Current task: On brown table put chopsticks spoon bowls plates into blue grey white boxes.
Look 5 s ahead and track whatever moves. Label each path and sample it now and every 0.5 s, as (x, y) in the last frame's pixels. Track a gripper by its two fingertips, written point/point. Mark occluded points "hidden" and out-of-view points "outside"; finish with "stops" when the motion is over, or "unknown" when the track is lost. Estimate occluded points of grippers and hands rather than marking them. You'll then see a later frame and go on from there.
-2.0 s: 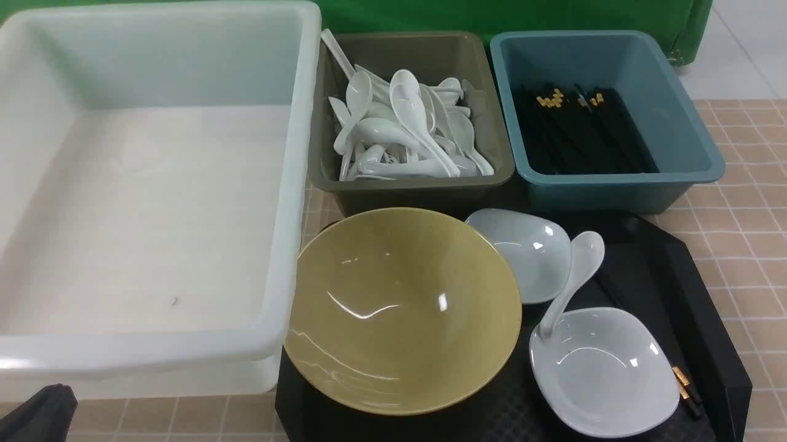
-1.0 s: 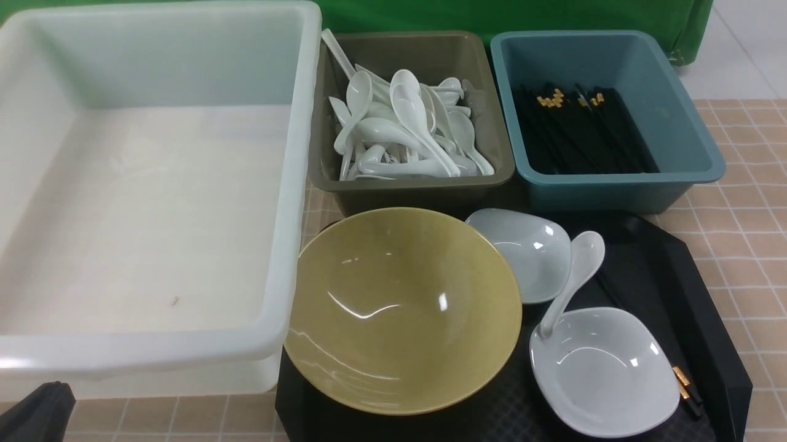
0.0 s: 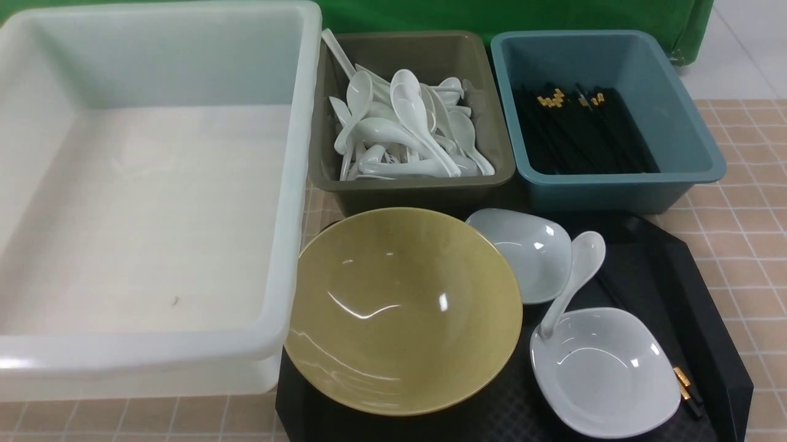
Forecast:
large yellow bowl: (403, 311) (403, 311) (403, 311) (403, 311) (407, 313) (427, 320) (427, 320) (427, 320) (427, 320) (427, 320) (446, 309)
small white dish: (516, 255) (516, 255) (516, 255) (516, 255) (518, 255) (520, 254) (520, 254) (520, 254) (520, 254) (520, 254) (533, 246)
robot's left gripper: outside outside (30, 111)/(30, 111) (420, 261)/(420, 262) (494, 323)/(494, 323) (575, 311)/(575, 311) (508, 245)/(508, 245) (493, 281)/(494, 282) (416, 227)/(421, 232) (354, 220)/(387, 245) (361, 246)/(386, 263)
robot's right gripper: outside outside outside (750, 352)/(754, 350) (739, 358)/(743, 356) (713, 380)/(717, 376) (721, 397)/(725, 393) (721, 408)/(725, 403) (721, 427)/(725, 423) (731, 419)/(735, 415) (731, 419)/(736, 414)

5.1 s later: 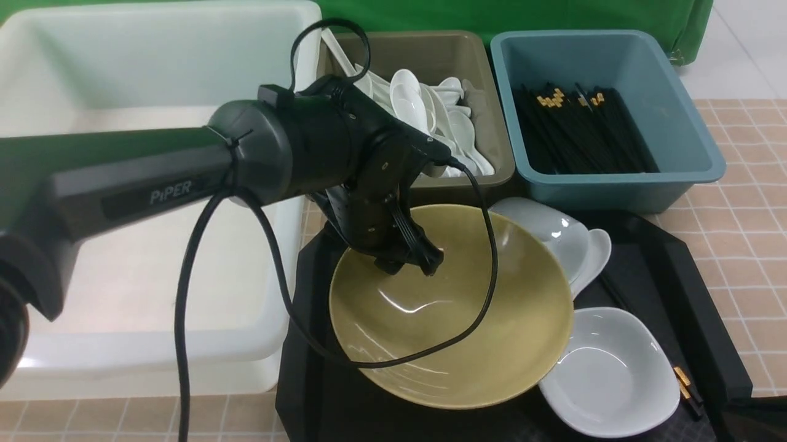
large yellow bowl: (451, 306) (468, 314) (484, 322) (498, 328) (504, 321) (482, 209) (296, 163) (122, 192) (96, 228) (52, 238) (52, 241)
small white dish: (609, 372) (623, 377) (638, 382) (650, 387) (654, 396) stops
white soup spoon: (579, 276) (584, 278) (590, 281) (594, 283) stops
black chopstick with gold band: (636, 330) (634, 326) (631, 322) (629, 319) stops
robot's left gripper: (364, 248)/(385, 263) (393, 260)/(403, 266) (397, 270)/(419, 283) (400, 290)/(429, 305) (425, 274)/(430, 276) (420, 170)/(421, 170) outside (54, 183)/(55, 182) (4, 213)/(48, 208) (17, 225)/(61, 213) outside/(17, 262)
robot's right gripper: (731, 419)/(736, 414) (730, 420)/(736, 414) (730, 420)/(737, 414) (730, 420)/(737, 413) (729, 417)/(738, 409) (729, 418)/(738, 410) (729, 419)/(738, 410) (728, 419)/(739, 409) (728, 420)/(739, 409) (727, 412)/(740, 401) (728, 406)/(740, 394)

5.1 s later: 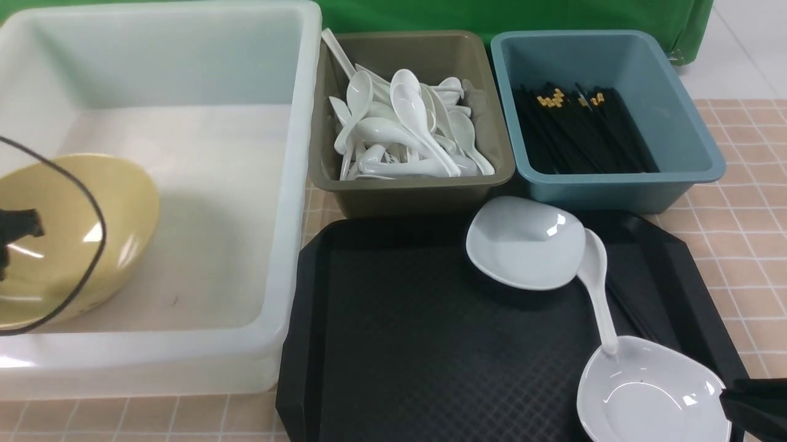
small white dish: (526, 243) (526, 243) (526, 243) (514, 248) (453, 270) (440, 275) stops
small white dish: (654, 398) (654, 398) (654, 398) (654, 398) (654, 398) (654, 398) (654, 398) (654, 398) (654, 398) (642, 399) (620, 401)
white soup spoon: (596, 286) (596, 286) (596, 286) (593, 282) (576, 264) (491, 146) (413, 106) (389, 118) stops
black chopstick with gold band: (627, 316) (627, 316) (627, 316) (627, 316) (627, 316) (627, 316) (627, 316) (627, 316) (627, 316) (604, 319) (566, 325)
black chopstick with gold band: (633, 312) (633, 312) (633, 312) (633, 312) (633, 312) (633, 312) (633, 312) (633, 312) (633, 312) (610, 315) (572, 321)
robot's left gripper: outside outside/(5, 162) (84, 184)/(84, 184) (56, 354)/(56, 354) (31, 347)/(31, 347) (25, 329)/(25, 329) (30, 328)/(30, 328) stops
robot's right gripper: (728, 406)/(740, 394) (726, 409)/(739, 397) (669, 385)/(708, 362) (575, 301)/(614, 297) (587, 309)/(595, 308) (554, 224)/(561, 222) (428, 109)/(437, 104) (421, 115)/(453, 94) (579, 267)/(611, 250) (592, 299)/(622, 285) (555, 304)/(562, 298)

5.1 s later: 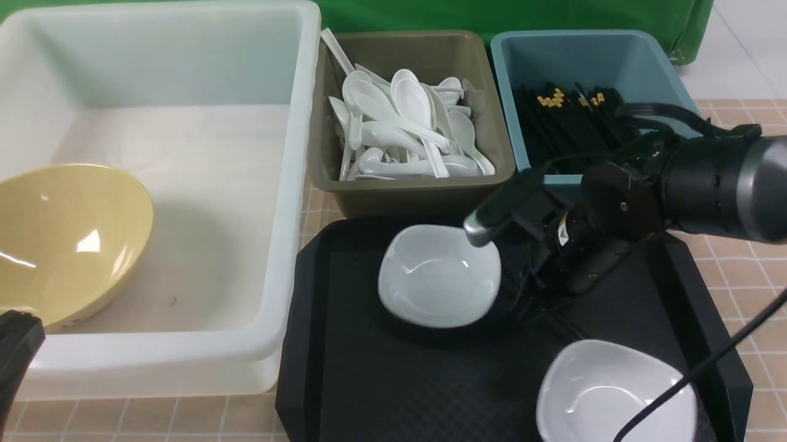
small white dish: (616, 401) (579, 401) (579, 401) (579, 401) (579, 401) (579, 401) (579, 401) (579, 401) (577, 403) (577, 401) (585, 389)
black chopstick with gold band: (558, 327) (559, 311) (541, 329) (541, 329) (541, 328) (543, 326) (545, 324) (545, 324) (545, 324) (543, 323) (535, 318)
black chopstick with gold band: (564, 322) (565, 295) (556, 308) (551, 318) (551, 318) (551, 318) (551, 318) (551, 318) (551, 318) (549, 317) (542, 315)
robot's right gripper: (537, 300)/(544, 293) (529, 261)/(536, 253) (556, 187)/(559, 184) (560, 273)/(571, 264) (531, 315)/(549, 301) (540, 282)/(542, 281) (537, 122)/(540, 120) (577, 216)/(580, 214) (607, 351)/(639, 321) (583, 411)/(620, 386) (602, 367)/(610, 361)

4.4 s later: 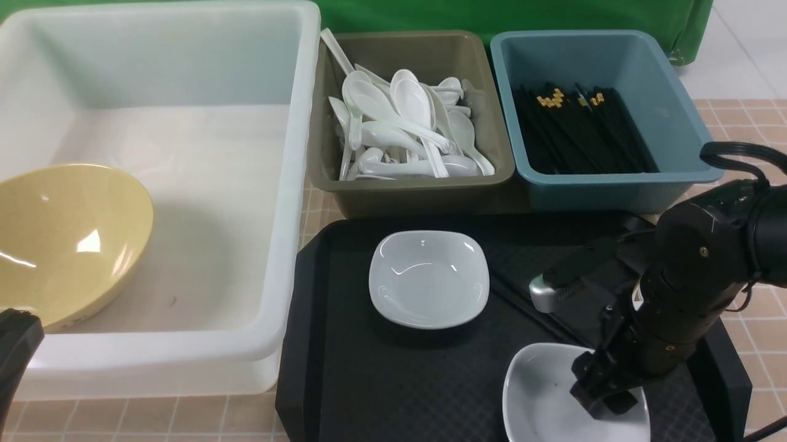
small white dish: (429, 280) (429, 280) (429, 280) (429, 280) (429, 280) (429, 280) (429, 280) (429, 280) (421, 281) (400, 279) (373, 236)
small white dish: (575, 404) (583, 392) (456, 315) (210, 181) (189, 261) (200, 288) (197, 294) stops
robot's left gripper: (30, 322)/(30, 322) (30, 322)/(30, 322) (30, 322)/(30, 322) (29, 320)/(29, 320) (29, 321)/(29, 321) (25, 320)/(25, 320) (25, 320)/(25, 320) (24, 320)/(24, 320) (24, 320)/(24, 320) (24, 318)/(24, 319) outside
robot's right gripper: (592, 409)/(632, 377) (594, 390)/(609, 379) (636, 336)/(642, 331) (264, 123)/(270, 118) (214, 224)/(217, 218) (208, 229)/(234, 191) (435, 103)/(476, 84) (513, 266)/(557, 262) (443, 288)/(477, 292) (440, 281)/(445, 280) (425, 198)/(430, 195)

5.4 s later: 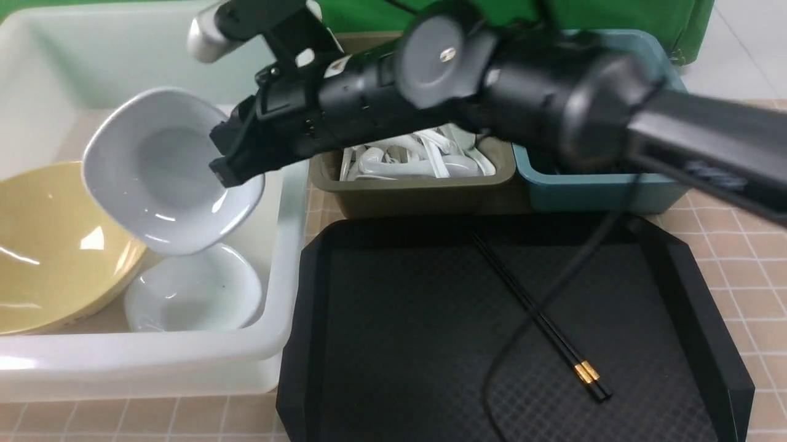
small white dish: (172, 171) (192, 239) (191, 303) stops
black chopstick with gold band: (534, 317) (534, 317) (534, 317) (534, 317) (533, 317) (532, 301) (532, 275) (526, 279) (527, 298) (528, 302) (525, 309)
black chopstick with gold band: (541, 314) (541, 314) (541, 314) (541, 314) (540, 314) (539, 299) (539, 273) (527, 280) (513, 307) (510, 312) (507, 318)
robot's right gripper: (221, 143)/(227, 139) (225, 203)/(237, 188) (309, 154)/(337, 114) (564, 309)/(587, 288) (549, 352)/(569, 336) (557, 326)/(568, 318) (555, 301)/(566, 293) (547, 299)/(559, 291) (538, 273)/(541, 270) (541, 297)/(545, 293) (526, 337)/(547, 317)

